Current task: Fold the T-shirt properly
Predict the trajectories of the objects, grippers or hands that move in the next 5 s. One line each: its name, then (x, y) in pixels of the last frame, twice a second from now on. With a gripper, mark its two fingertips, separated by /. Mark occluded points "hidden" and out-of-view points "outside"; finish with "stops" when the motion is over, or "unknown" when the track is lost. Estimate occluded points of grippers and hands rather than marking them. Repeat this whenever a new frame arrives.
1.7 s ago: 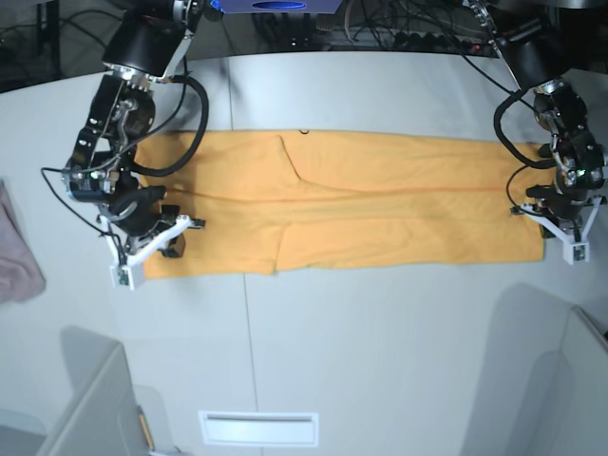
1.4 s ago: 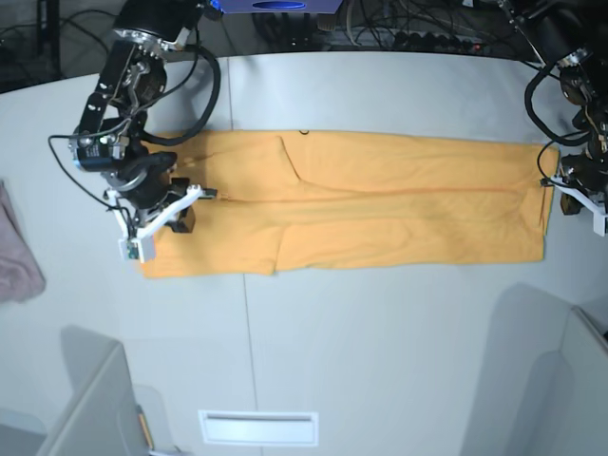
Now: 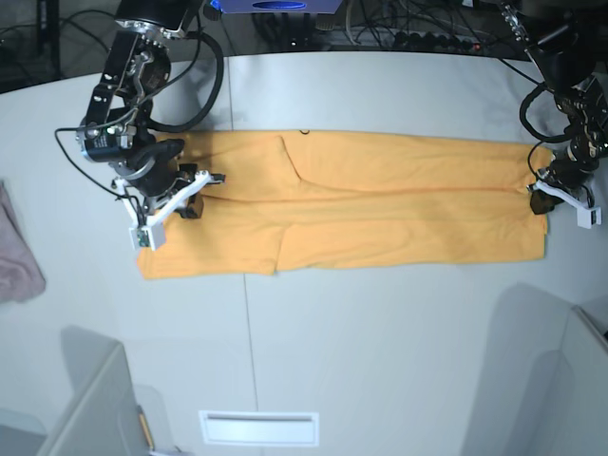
orange T-shirt: (344, 201) (339, 202) (334, 202) (329, 202) (321, 202) (317, 202) stops
robot's left gripper: (538, 205)/(535, 206) (563, 221)/(560, 221) (513, 219)/(510, 219) (442, 218)/(439, 217) (399, 213)/(396, 212) (366, 212)/(362, 211) (367, 220)/(364, 219) (371, 229)/(367, 228) (372, 229)/(366, 227) (359, 223)/(322, 215) (438, 214)/(438, 214)
robot's right gripper: (196, 220)/(196, 220) (197, 219)/(197, 219) (197, 221)/(197, 221) (197, 220)/(197, 220) (197, 220)/(197, 220) (197, 220)/(197, 220) (197, 222)/(196, 222) (196, 227)/(196, 227) (196, 227)/(196, 227) (196, 227)/(196, 227) (174, 224)/(174, 224)

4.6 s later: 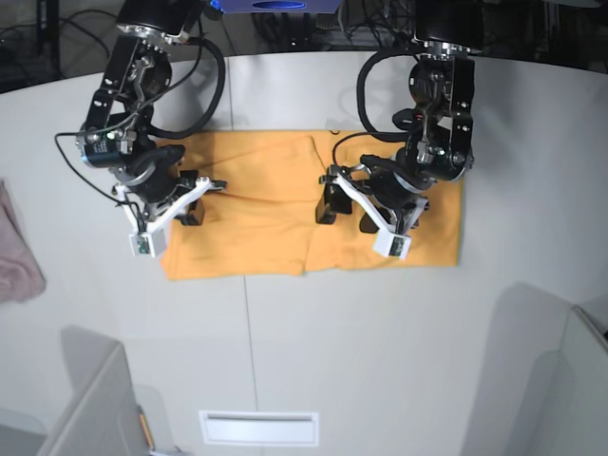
orange T-shirt: (314, 202) (314, 202) (314, 202) (314, 202) (315, 207) (315, 212) (325, 213) (349, 207) (368, 204) (375, 203) (374, 203)
robot's left gripper: (356, 224)/(319, 215) (483, 210)/(483, 210) (575, 167)/(575, 167) (573, 169)/(572, 169) (543, 179)/(543, 179) (483, 205)/(483, 205) (437, 217)/(437, 217) (442, 209)/(442, 209) (448, 201)/(448, 200) (448, 201)/(448, 201) (523, 192)/(523, 192)
robot's right gripper: (196, 227)/(196, 227) (167, 230)/(157, 226) (179, 224)/(146, 216) (213, 229)/(188, 216) (219, 223)/(202, 215) (182, 222)/(180, 222) (237, 263)/(234, 263) (327, 250)/(324, 250) (391, 238)/(388, 238) (394, 229)/(391, 229) (417, 222)/(376, 227)

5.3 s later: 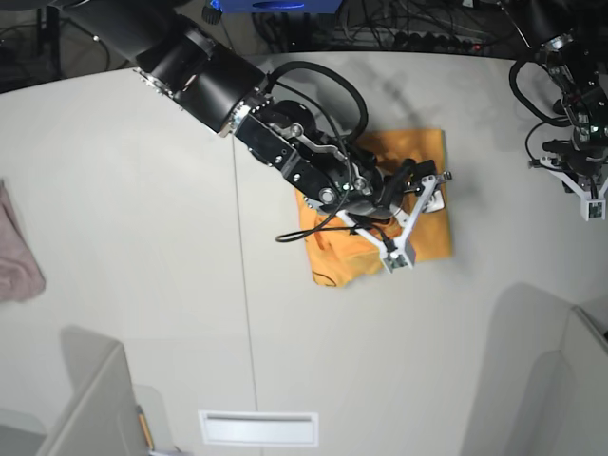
robot's left gripper: (563, 186)/(563, 186) (568, 185)/(568, 185) (580, 181)/(580, 181) stops
robot's right gripper: (431, 213)/(393, 221) (482, 190)/(447, 214) (363, 252)/(363, 252) (349, 226)/(348, 226) (358, 216)/(358, 216) (412, 155)/(412, 156) (377, 211)/(377, 211) (343, 212)/(343, 212) (333, 213)/(333, 213) (379, 236)/(378, 236) (404, 226)/(404, 226)

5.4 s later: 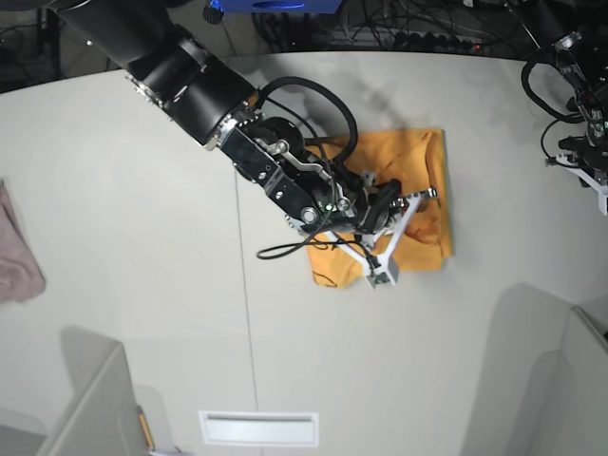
robot's left gripper: (582, 180)/(582, 180) (581, 180)/(581, 180) (581, 180)/(581, 180) (581, 180)/(581, 180) (580, 180)/(580, 180) (579, 181)/(579, 181) (579, 182)/(579, 182) (556, 194)/(556, 194) (552, 185)/(552, 185) (529, 208)/(529, 208) (496, 198)/(459, 206)
robot's right gripper: (399, 224)/(399, 224) (409, 228)/(378, 241) (397, 235)/(376, 244) (393, 247)/(392, 247) (422, 277)/(421, 277) (432, 289)/(422, 292) (430, 272)/(430, 272) (424, 187)/(424, 187) (413, 162)/(413, 162) (442, 149)/(442, 150) (340, 203)/(340, 203)

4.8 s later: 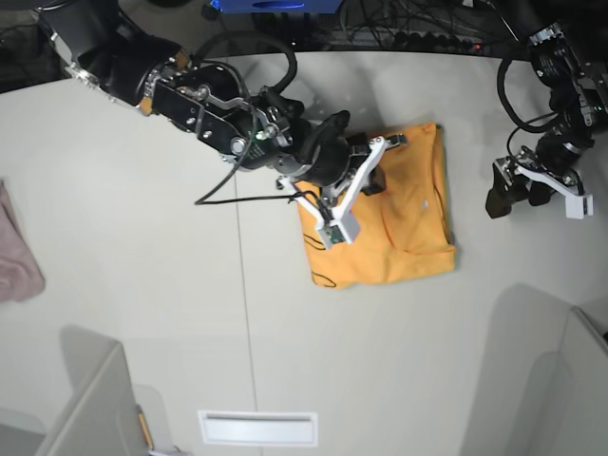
orange T-shirt: (374, 207) (374, 207) (373, 205) (366, 193) (359, 180) (335, 189) (312, 195) (304, 199) stops
robot's left gripper: (528, 206)/(492, 213) (474, 198)/(439, 213) (467, 196)/(427, 208) (440, 200)/(436, 200) (410, 212)/(407, 208) (352, 233)/(351, 229) (312, 239)/(313, 235) (306, 245)/(306, 241) (310, 269)/(310, 247) (308, 321)/(305, 278) (370, 324)/(365, 317)
robot's right gripper: (381, 195)/(381, 195) (343, 188)/(343, 188) (346, 188)/(346, 188) (261, 207)/(260, 207) (204, 203)/(204, 202) (155, 179)/(155, 179) (147, 177)/(147, 177) (151, 180)/(151, 180) (152, 182)/(152, 182) (152, 177)/(152, 177) (138, 198)/(138, 198)

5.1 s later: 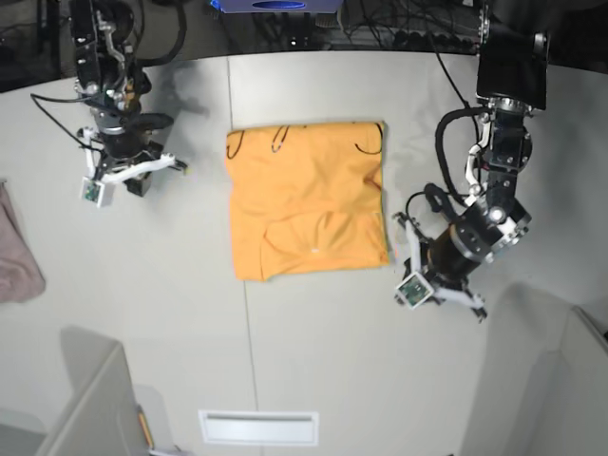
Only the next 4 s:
robot's left gripper: (398, 298)/(398, 298) (458, 167)/(458, 167) (452, 20)/(451, 20) outside (414, 23)/(414, 23) outside outside outside outside
robot's right gripper: (136, 196)/(136, 196) (138, 124)/(138, 124) outside outside outside outside outside stops

